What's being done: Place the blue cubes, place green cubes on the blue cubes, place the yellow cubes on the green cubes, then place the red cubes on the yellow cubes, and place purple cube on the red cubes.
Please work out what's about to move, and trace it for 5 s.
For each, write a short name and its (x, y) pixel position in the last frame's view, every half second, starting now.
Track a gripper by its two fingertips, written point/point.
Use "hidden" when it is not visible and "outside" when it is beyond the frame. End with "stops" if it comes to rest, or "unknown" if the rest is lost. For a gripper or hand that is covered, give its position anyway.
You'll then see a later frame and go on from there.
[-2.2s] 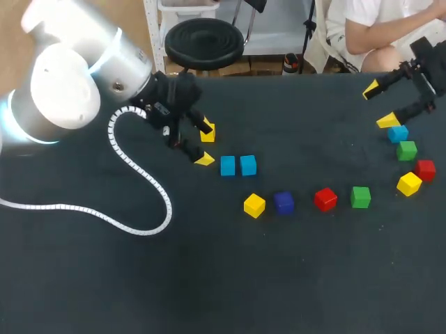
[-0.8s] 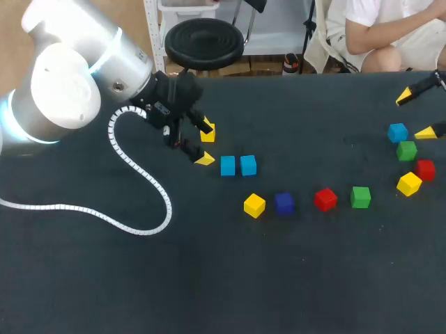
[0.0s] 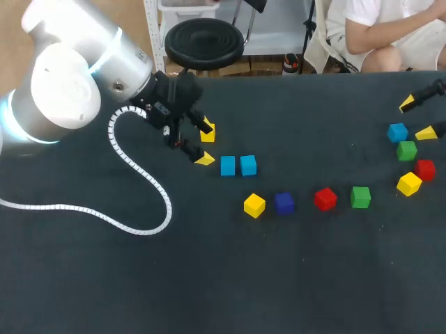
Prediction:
light blue cube: (398, 133) (398, 133) (398, 133) (398, 133) (398, 133) (398, 133) (397, 132) (396, 130) (394, 126) (388, 114) (374, 108)
robot's right gripper: (416, 136)/(401, 111) (410, 139)/(396, 114) (406, 139)/(393, 116) (408, 141)/(394, 117) (417, 134)/(404, 109) (411, 136)/(399, 109) (406, 136)/(393, 110) (400, 137)/(389, 116) (396, 131)/(391, 122) (391, 115)/(387, 107) (377, 110)/(371, 102)

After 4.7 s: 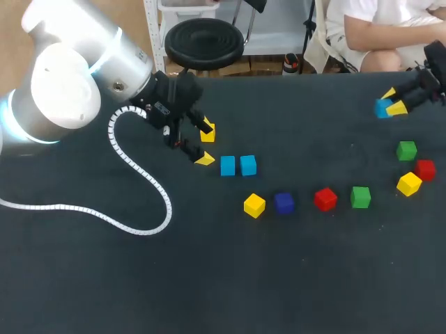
light blue cube: (384, 108) (368, 108) (363, 107) (354, 114) (334, 125) (325, 128) (306, 142) (284, 158) (278, 160) (277, 163) (270, 170)
robot's right gripper: (386, 111)/(382, 104) (371, 111)/(365, 103) (366, 111)/(361, 103) (357, 118)/(352, 110) (335, 131)/(330, 121) (326, 133)/(322, 122) (306, 147)/(303, 136) (284, 164)/(282, 155) (281, 163)/(278, 154) (278, 166)/(276, 156) (272, 175)/(270, 165)

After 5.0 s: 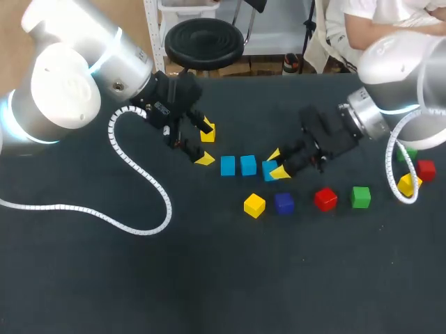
yellow cube: (409, 184) (405, 184) (400, 184) (396, 184) stops
robot's right gripper: (272, 175)/(270, 165) (271, 168)/(268, 158) stops

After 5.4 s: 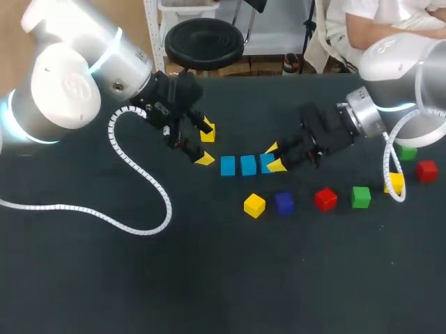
robot's right gripper: (269, 167)/(267, 158) (269, 168)/(267, 158) (269, 167)/(268, 158) (271, 170)/(269, 161) (271, 169)/(269, 160) (270, 169)/(268, 159) (272, 174)/(267, 151) (290, 174)/(286, 146) (319, 173)/(315, 143) (333, 175)/(330, 144) (356, 170)/(353, 137)

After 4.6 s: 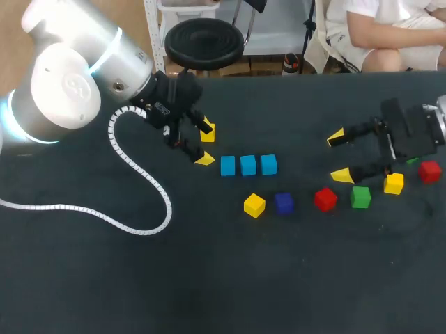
green cube: (360, 197) (360, 197) (360, 197) (360, 197) (360, 197) (360, 197) (352, 185) (338, 174) (321, 165) (287, 159) (271, 160)
robot's left gripper: (210, 132)/(210, 160) (210, 132)/(210, 160) (210, 132)/(210, 160) (210, 132)/(210, 160) (210, 132)/(210, 160) (210, 132)/(210, 160) (210, 132)/(210, 160) (206, 131)/(206, 159) (188, 127)/(187, 155) stops
robot's right gripper: (333, 175)/(330, 144) (367, 170)/(364, 137) (395, 200)/(383, 164) (376, 215)/(366, 181) (368, 211)/(359, 179) (361, 203)/(355, 183) (356, 185)/(353, 173) (339, 179)/(336, 168) (321, 166)/(318, 154) (288, 160)/(285, 149) (285, 160)/(282, 149)

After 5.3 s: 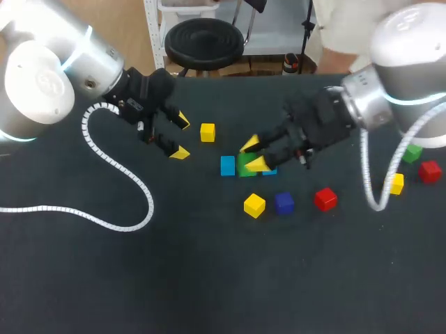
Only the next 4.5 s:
green cube: (247, 164) (217, 184) (212, 186) (208, 188) stops
robot's right gripper: (250, 166)/(247, 153) (217, 185)/(214, 174) (209, 189)/(207, 179) (206, 189)/(203, 177) (216, 188)/(210, 159) (261, 177)/(257, 142) (284, 177)/(284, 139) (316, 169)/(324, 136) (381, 168)/(399, 132) (399, 167)/(417, 129)

